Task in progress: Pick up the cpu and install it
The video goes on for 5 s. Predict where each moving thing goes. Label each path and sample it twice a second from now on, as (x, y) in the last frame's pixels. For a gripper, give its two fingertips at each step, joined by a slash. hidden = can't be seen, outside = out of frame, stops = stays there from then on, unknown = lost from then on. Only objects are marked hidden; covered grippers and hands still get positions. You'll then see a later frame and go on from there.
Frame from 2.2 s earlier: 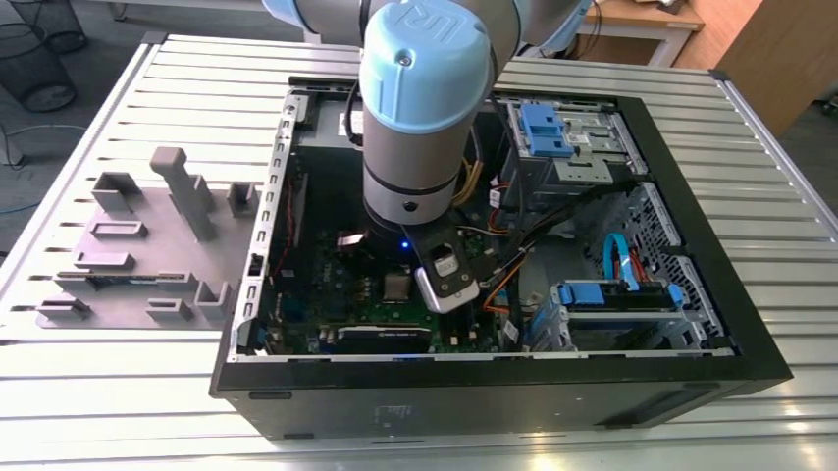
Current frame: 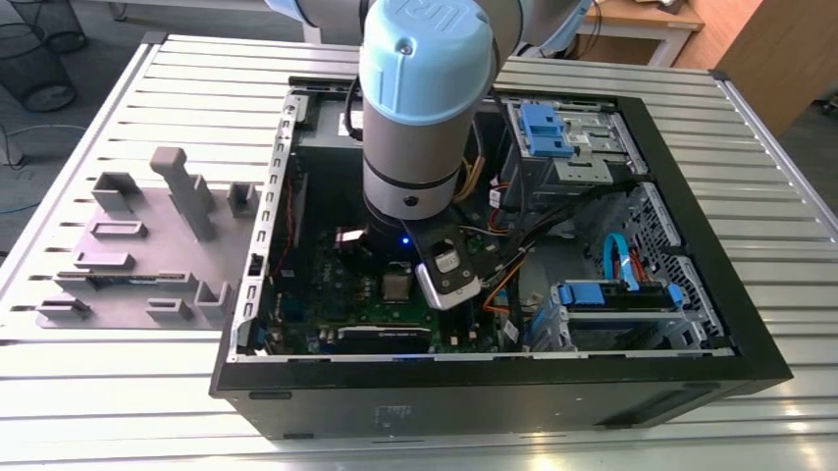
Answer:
gripper: (418, 292)/(388, 291) (410, 292)/(396, 292) (403, 292)/(403, 292) (403, 292)/(403, 292) (404, 293)/(403, 293) (403, 294)/(403, 294) (403, 294)/(403, 294) (403, 294)/(403, 294) (403, 291)/(403, 291) stops

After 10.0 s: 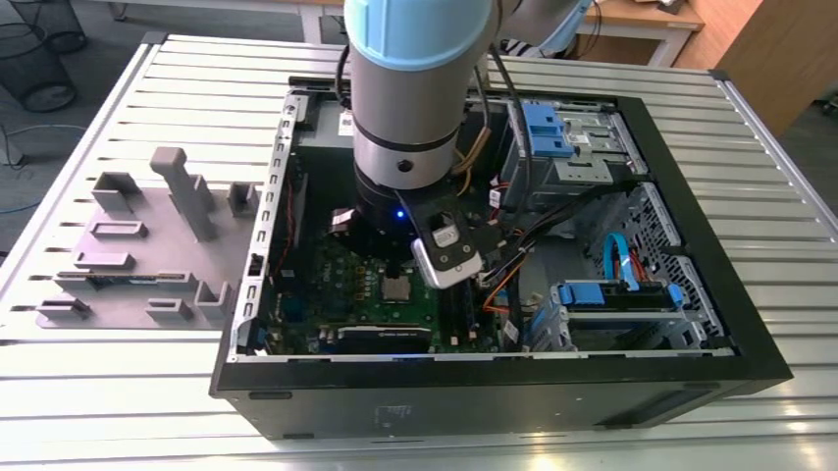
gripper: (399, 277)/(399, 277) (403, 277)/(403, 277) (410, 276)/(410, 276) (416, 275)/(416, 275) (416, 271)/(416, 271) (416, 264)/(415, 264) (416, 260)/(415, 260) (416, 260)/(415, 260) (425, 257)/(424, 257) stops

